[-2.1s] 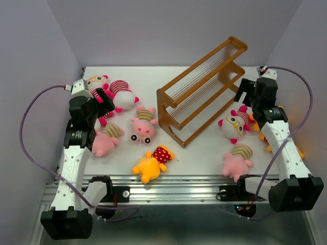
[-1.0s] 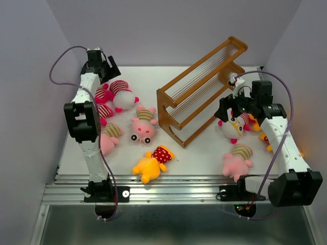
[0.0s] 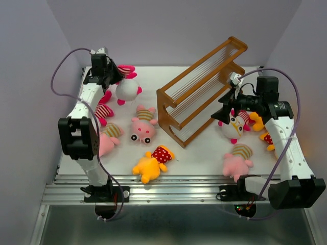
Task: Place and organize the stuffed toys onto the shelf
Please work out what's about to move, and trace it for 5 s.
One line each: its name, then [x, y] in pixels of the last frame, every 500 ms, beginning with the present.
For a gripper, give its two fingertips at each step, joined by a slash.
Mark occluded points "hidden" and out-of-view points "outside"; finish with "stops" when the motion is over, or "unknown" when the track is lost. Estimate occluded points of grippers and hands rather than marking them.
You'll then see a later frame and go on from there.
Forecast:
white and pink plush with glasses: [127, 84] [143, 66] [153, 63] [161, 63] [174, 59] [219, 50] [250, 67] [255, 87] [250, 97] [242, 94] [234, 92]
robot's left gripper: [123, 76]/[123, 76] [128, 50]/[128, 50] [159, 55]/[159, 55] [160, 53]/[160, 53] [150, 58]/[161, 51] [114, 71]/[131, 64] [109, 88]/[128, 83] [109, 92]/[128, 87] stops
robot's right gripper: [210, 115]/[217, 101] [200, 93]/[203, 83] [183, 78]/[186, 74] [176, 74]/[177, 73] [178, 70]/[178, 70] [225, 60]/[225, 60] [255, 82]/[255, 82] [261, 103]/[261, 103] [256, 102]/[256, 102] [252, 94]/[252, 94] [238, 95]/[238, 95]

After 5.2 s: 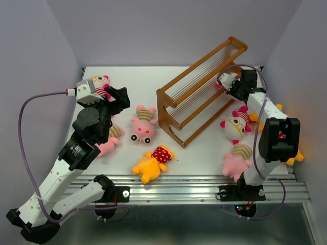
white and pink plush with glasses: [230, 91] [230, 89] [226, 88] [225, 89] [225, 90] [224, 88] [224, 87] [224, 86] [224, 86] [223, 88] [222, 91]
robot's left gripper: [107, 94]/[124, 88] [107, 96]/[125, 89] [107, 98]/[123, 91] [107, 100]/[124, 93] [109, 100]/[126, 94] [111, 101]/[127, 94] [111, 102]/[127, 94] [111, 103]/[126, 95] [111, 104]/[127, 96] [112, 105]/[127, 98] [102, 100]/[117, 90]
robot's right gripper: [237, 93]/[237, 92] [234, 95]/[236, 93] [229, 97]/[240, 90] [231, 96]/[243, 88] [232, 103]/[241, 96] [232, 98]/[236, 95] [232, 95]/[232, 95] [233, 93]/[233, 93] [233, 93]/[239, 94] [232, 91]/[242, 91] [233, 96]/[243, 93]

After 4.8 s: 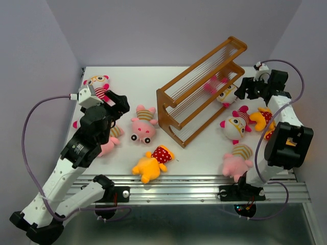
white and pink plush with glasses: [222, 91] [223, 91] [223, 91] [223, 91] [224, 90] [228, 86] stops
white and pink plush with glasses: [95, 118] [95, 118] [95, 118] [95, 118] [95, 118] [95, 118] [95, 118] [95, 118] [95, 118] [102, 112] [117, 97]
robot's left gripper: [109, 105]/[125, 96] [100, 103]/[112, 94] [101, 103]/[113, 94] [101, 108]/[113, 98] [101, 108]/[113, 99] [102, 108]/[114, 98] [103, 109]/[114, 100] [100, 109]/[113, 99] [91, 110]/[103, 103] [102, 109]/[102, 109] [107, 95]/[107, 95]
robot's right gripper: [234, 93]/[244, 91] [234, 98]/[244, 94] [231, 91]/[240, 95] [231, 92]/[231, 92] [236, 91]/[236, 91] [239, 87]/[239, 87] [234, 87]/[244, 88] [240, 86]/[254, 84] [235, 104]/[246, 98] [231, 112]/[241, 105] [234, 102]/[242, 91]

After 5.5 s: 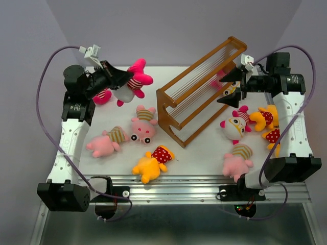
white and pink plush with glasses: [131, 84] [175, 92] [186, 97] [186, 89] [191, 73] [196, 67] [202, 71] [197, 70] [186, 60] [186, 62] [192, 60]
robot's left gripper: [133, 73]/[133, 73] [179, 83]/[179, 83] [192, 85]/[192, 85] [179, 73]/[179, 77] [151, 61]/[163, 68] [170, 59]/[183, 70] [189, 69]/[193, 71] [180, 67]/[180, 67] [165, 60]/[165, 60] [164, 64]/[164, 64] [163, 64]/[163, 64]
robot's right gripper: [216, 99]/[219, 81] [195, 93]/[191, 71] [184, 100]/[179, 86] [183, 98]/[183, 96] [192, 73]/[192, 71] [205, 73]/[206, 71] [210, 75]/[211, 74] [204, 80]/[214, 68] [200, 93]/[209, 75] [195, 82]/[202, 64] [197, 72]/[198, 68]

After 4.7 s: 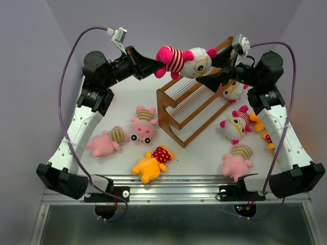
white and pink plush with glasses: [186, 62] [199, 56] [248, 46] [274, 60] [253, 95] [240, 104] [231, 101] [222, 97] [217, 95] stops
robot's left gripper: [164, 63]/[164, 63] [157, 61]/[164, 63] [123, 62]/[139, 63] [114, 83]/[131, 82] [112, 88]/[129, 86] [112, 88]/[129, 86] [112, 90]/[128, 87] [112, 92]/[128, 89] [111, 94]/[127, 90] stops
robot's right gripper: [195, 79]/[201, 63] [200, 68]/[200, 68] [258, 49]/[258, 49] [283, 77]/[283, 78] [258, 102]/[258, 102] [247, 111]/[247, 111] [237, 111]/[237, 111] [231, 102]/[231, 102] [223, 99]/[223, 99] [222, 97]/[223, 97] [222, 96]/[225, 98]

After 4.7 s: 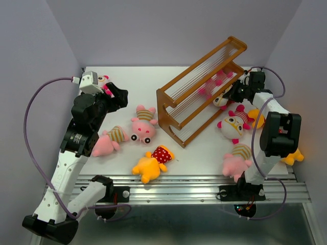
white and pink plush with glasses: [236, 124] [236, 124] [236, 124] [236, 124] [235, 126] [237, 124] [241, 110] [235, 93] [216, 87] [201, 85] [192, 86]
yellow plush in red dotted dress: [267, 116] [267, 116] [267, 116] [267, 116] [268, 119] [268, 120] [265, 120] [255, 119] stops
robot's left gripper: [110, 95]/[126, 91] [111, 96]/[127, 92] [110, 95]/[126, 91] [110, 98]/[126, 94] [111, 98]/[127, 94] [112, 97]/[128, 95] [113, 95]/[129, 94] [125, 81]/[139, 84] [162, 71]/[174, 78] [191, 79]/[205, 84] [195, 78]/[195, 78]
robot's right gripper: [223, 97]/[223, 97] [222, 95]/[227, 98] [225, 94]/[232, 98] [232, 99]/[243, 102] [230, 119]/[240, 117] [235, 127]/[235, 127] [243, 105]/[243, 105] [241, 88]/[241, 88] [222, 89]/[222, 89] [205, 95]/[205, 95] [202, 99]/[204, 87]

